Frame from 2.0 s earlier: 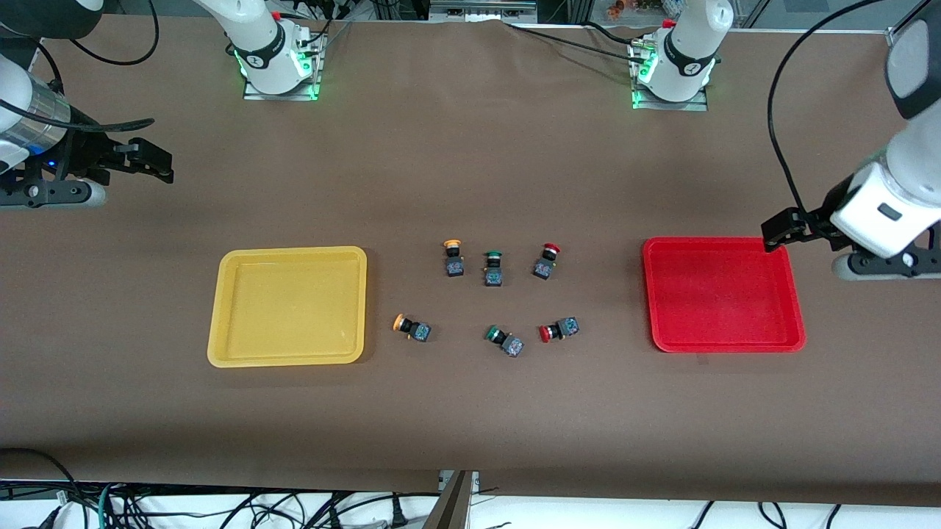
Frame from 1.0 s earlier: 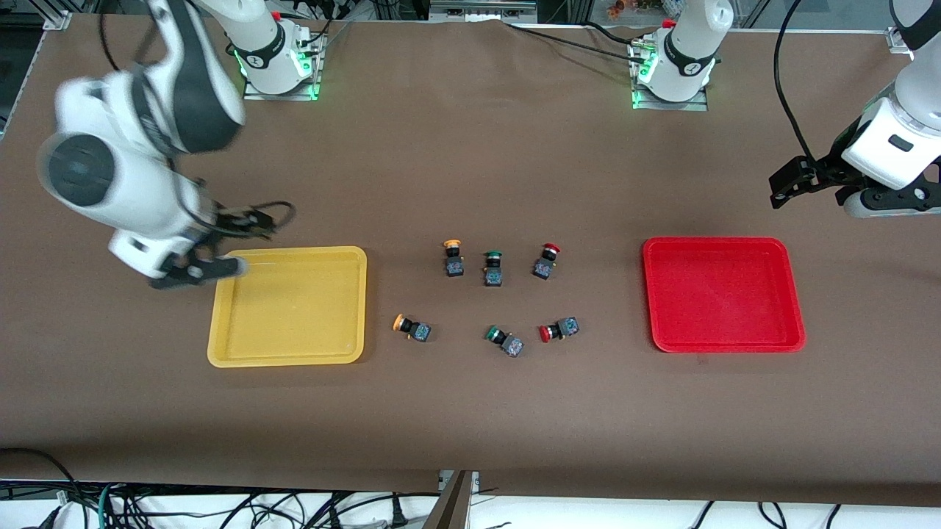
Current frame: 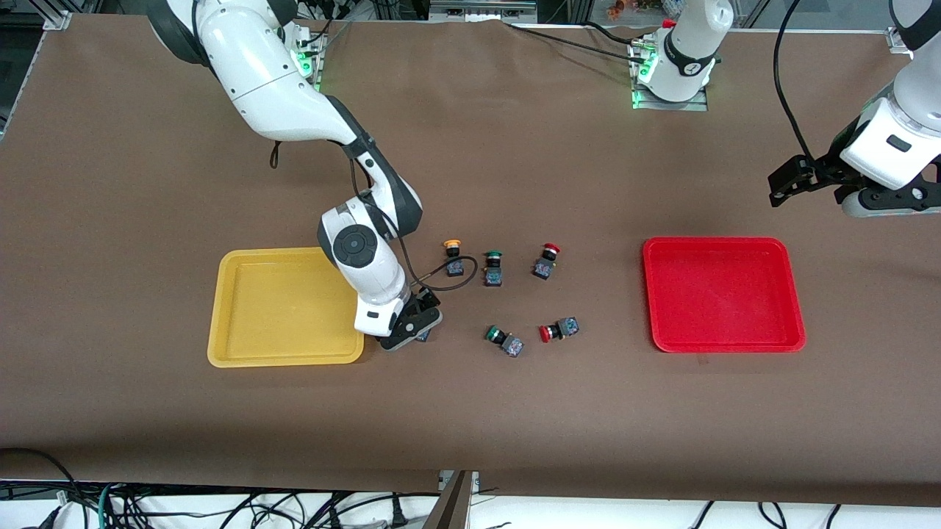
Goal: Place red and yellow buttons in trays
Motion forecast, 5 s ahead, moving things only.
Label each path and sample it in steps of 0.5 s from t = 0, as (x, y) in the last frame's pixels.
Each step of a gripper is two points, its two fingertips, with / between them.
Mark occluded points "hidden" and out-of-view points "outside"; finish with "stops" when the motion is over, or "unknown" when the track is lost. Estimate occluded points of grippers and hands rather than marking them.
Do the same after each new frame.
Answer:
yellow push button: (412, 328) hidden hidden hidden (275, 326) stops
yellow push button: (453, 259) (453, 259) (453, 259) (453, 259) (453, 259) (453, 259) (453, 259) (426, 274) (393, 284) (367, 283) (353, 282)
robot's left gripper: (773, 202)/(832, 198) (741, 195)/(797, 194) (643, 226)/(688, 233) (555, 243)/(592, 259) (528, 254)/(562, 272) (530, 257)/(562, 274) (539, 264)/(553, 272) (575, 256)/(590, 265) (688, 277)/(698, 292) (677, 279)/(691, 310) (615, 278)/(627, 319)
robot's right gripper: (395, 337)/(428, 316) (405, 335)/(423, 324) (341, 337)/(359, 326) (262, 326)/(284, 317) (333, 297)/(366, 293) (421, 279)/(451, 283) (445, 260)/(474, 265) (448, 258)/(461, 260) (333, 286)/(347, 284) (318, 279)/(343, 278) (239, 264)/(287, 261)

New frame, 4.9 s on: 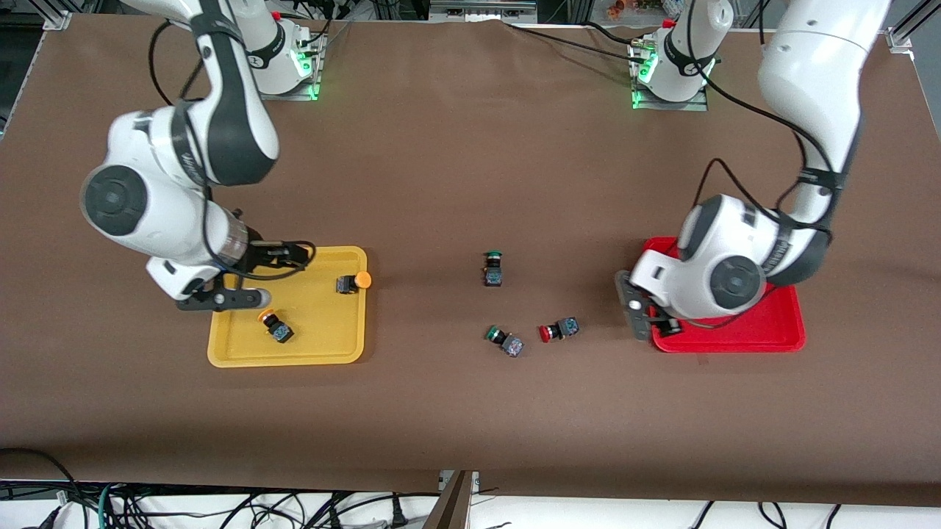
red push button: (559, 329) (559, 329) (559, 329) (559, 329) (559, 329) hidden hidden hidden (735, 309) stops
robot's left gripper: (644, 280)/(657, 320) (561, 275)/(575, 313) (564, 305)/(575, 342) (564, 313)/(575, 348) (566, 327)/(571, 344) (648, 304)/(659, 320) (759, 294)/(771, 309) (735, 298)/(746, 313) (758, 276)/(783, 311) (768, 198)/(819, 224) (772, 199)/(831, 213)
robot's right gripper: (254, 268)/(301, 266) (199, 243)/(249, 239) (145, 192)/(197, 189) (149, 187)/(203, 186) (145, 186)/(200, 184) (138, 183)/(194, 182) (124, 186)/(182, 185) (127, 189)/(184, 188) (127, 190)/(184, 189) (122, 191)/(180, 190) (119, 193)/(179, 192)

